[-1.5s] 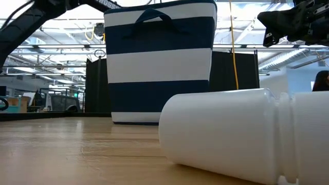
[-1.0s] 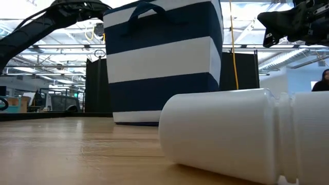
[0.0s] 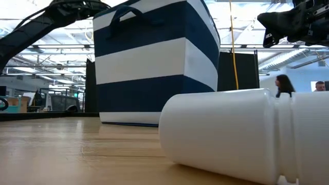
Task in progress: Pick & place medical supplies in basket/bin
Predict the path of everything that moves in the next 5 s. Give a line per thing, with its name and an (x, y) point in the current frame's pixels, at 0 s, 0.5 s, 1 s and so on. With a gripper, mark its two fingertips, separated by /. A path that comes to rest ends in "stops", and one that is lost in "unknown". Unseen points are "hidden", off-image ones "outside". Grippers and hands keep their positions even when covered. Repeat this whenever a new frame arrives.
robot's left gripper: (177, 91)/(176, 90) (184, 40)/(182, 40) (148, 17)/(148, 17) (127, 45)/(127, 45) (116, 63)/(116, 63) (120, 72)/(120, 72) (124, 68)/(124, 68) (124, 68)/(124, 68) (123, 77)/(123, 77) (103, 54)/(103, 54) (104, 19)/(104, 19)
robot's right gripper: (260, 13)/(260, 13) (260, 13)/(260, 13) (251, 28)/(251, 28) (246, 37)/(246, 37) (239, 51)/(239, 51) (228, 59)/(228, 59) (210, 58)/(210, 58) (201, 61)/(201, 61) (202, 62)/(202, 62) (216, 52)/(216, 52) (239, 17)/(239, 17)

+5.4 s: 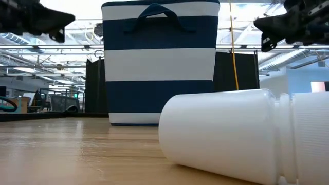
white plastic pill bottle: (252, 136) (252, 136) (252, 136) (252, 136) (252, 136) (252, 136) (252, 136) (252, 136) (252, 136) (256, 136) (261, 137)
robot's left gripper: (96, 8)/(96, 8) (93, 29)/(93, 29) (93, 32)/(93, 31) (94, 32)/(93, 31) stops
robot's right gripper: (255, 15)/(255, 15) (259, 22)/(259, 22) (257, 31)/(257, 31) (258, 27)/(258, 27) outside outside outside outside/(203, 4) (222, 27)/(218, 58) (254, 50)/(242, 88) (265, 90)/(246, 111)

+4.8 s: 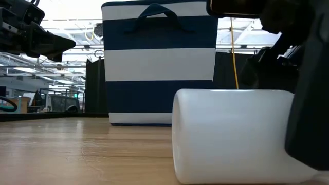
white plastic pill bottle: (261, 137) hidden hidden hidden hidden (260, 8) hidden hidden hidden hidden hidden
robot's right gripper: (259, 83)/(242, 107) (252, 90)/(238, 105) outside outside outside (258, 4)/(249, 13) outside outside outside/(174, 2) outside/(174, 1) (173, 28)/(173, 32)

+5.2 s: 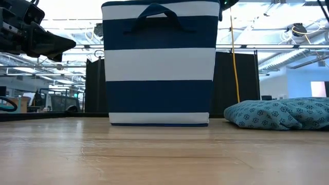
robot's right gripper: (169, 46)/(170, 47) (184, 80)/(183, 79) (183, 89)/(181, 88) (170, 68)/(169, 68) (180, 108)/(178, 107) (181, 109)/(179, 109) (177, 84)/(177, 83) (196, 24)/(196, 28) (226, 1)/(226, 1) (254, 16)/(254, 16) (263, 21)/(263, 21)

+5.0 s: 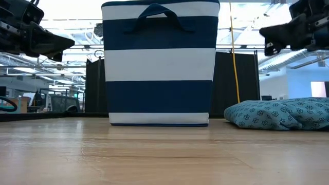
robot's right gripper: (263, 21)/(263, 21) (257, 34)/(257, 34) (257, 37)/(257, 37) stops

